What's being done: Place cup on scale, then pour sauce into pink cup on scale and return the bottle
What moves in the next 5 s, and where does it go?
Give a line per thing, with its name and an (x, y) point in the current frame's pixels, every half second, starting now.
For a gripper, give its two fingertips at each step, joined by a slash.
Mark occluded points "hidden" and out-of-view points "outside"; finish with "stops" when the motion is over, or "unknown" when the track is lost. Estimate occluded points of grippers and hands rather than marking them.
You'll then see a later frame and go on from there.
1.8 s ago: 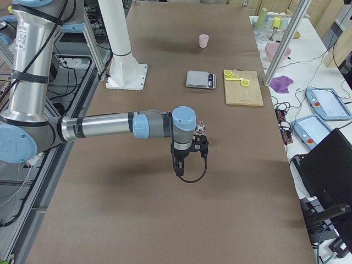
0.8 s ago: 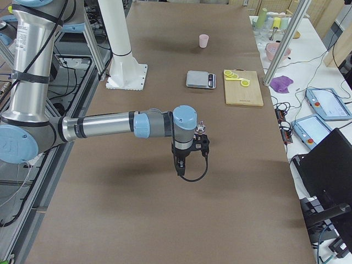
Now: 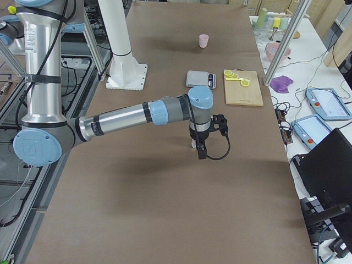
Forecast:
robot's left gripper: outside outside outside outside/(200, 0) (201, 8)/(200, 10) (203, 16)/(203, 18) (204, 28)/(204, 30) (205, 32)/(205, 34) stops
robot's right gripper: (197, 141)/(201, 158) (197, 140)/(201, 157) (196, 136)/(201, 151) (191, 135)/(197, 150) (183, 142)/(188, 158) (181, 144)/(185, 159) (180, 145)/(184, 161) stops

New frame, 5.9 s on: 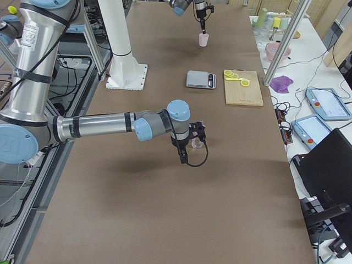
pink plastic cup: (203, 40) (204, 45) (204, 50) (202, 56) (199, 61) (200, 67) (200, 71) (198, 72) stops
robot's left gripper: (204, 34)/(204, 34) (207, 34)/(207, 34) (206, 43)/(206, 43) (203, 49)/(203, 49) (202, 53)/(202, 53) (203, 60)/(203, 60) (202, 63)/(203, 63) (202, 63)/(202, 64) (202, 64)/(202, 64) (200, 59)/(202, 64) (202, 45)/(202, 50)

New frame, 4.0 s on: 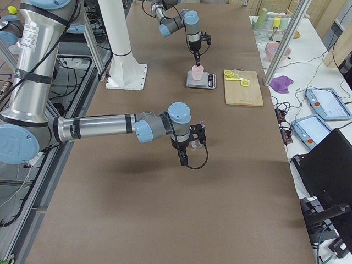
robot's left gripper: (201, 64)/(202, 64) (200, 58)/(202, 63) (202, 43)/(202, 49) (209, 23)/(206, 29) (210, 0)/(206, 7) outside/(199, 1) outside/(197, 2) stops
robot's right gripper: (179, 147)/(183, 163) (179, 147)/(184, 163) (182, 144)/(188, 159) (185, 139)/(193, 153) (185, 147)/(194, 161) (185, 148)/(196, 161) (188, 143)/(201, 154) (193, 144)/(206, 153) (192, 141)/(206, 149) (193, 138)/(207, 145) (194, 136)/(208, 144)

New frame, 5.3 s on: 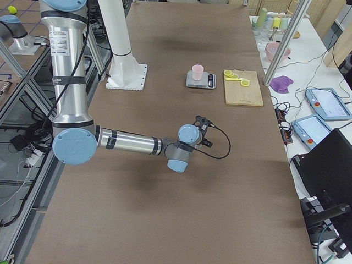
robot's right gripper: (194, 136)/(208, 143) (194, 135)/(208, 142) (193, 134)/(207, 142) (193, 134)/(206, 141) (192, 134)/(206, 141) (192, 134)/(205, 141) (191, 134)/(205, 141) (191, 134)/(204, 141) (193, 136)/(202, 141) (191, 135)/(201, 140) (192, 133)/(201, 138)

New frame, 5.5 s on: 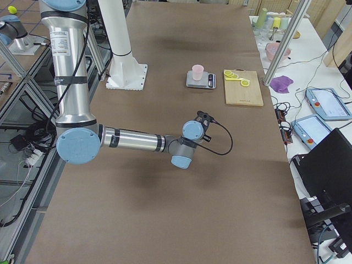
clear glass sauce bottle: (201, 134) (205, 130) (208, 126) (211, 122) (207, 108) (203, 96) (202, 91) (200, 89) (198, 88) (199, 88) (199, 85)
robot's left gripper: outside/(196, 3) outside/(193, 3) outside/(190, 3) outside/(189, 3) outside/(189, 3) outside/(189, 3) outside/(189, 3) outside/(189, 3) outside/(189, 3) outside/(186, 4) (186, 0)/(184, 4)
robot's right gripper: (195, 131)/(205, 137) (199, 132)/(208, 138) (202, 128)/(212, 134) (207, 120)/(216, 126) (204, 105)/(213, 111) (200, 93)/(208, 98) (199, 89)/(208, 92) (196, 91)/(204, 93) (194, 90)/(203, 90) (196, 90)/(204, 89) (196, 87)/(205, 86)

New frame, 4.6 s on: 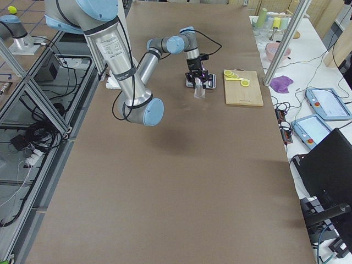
clear glass sauce bottle: (199, 87) (200, 85) (200, 83) (199, 81) (199, 80) (199, 79) (198, 80) (198, 80) stops
robot's right gripper: (196, 89)/(204, 89) (196, 86)/(205, 86) (197, 84)/(205, 83) (196, 82)/(204, 81) (196, 82)/(205, 80) (195, 82)/(204, 81) (195, 82)/(204, 81) (195, 82)/(204, 81) (194, 83)/(203, 81) stops

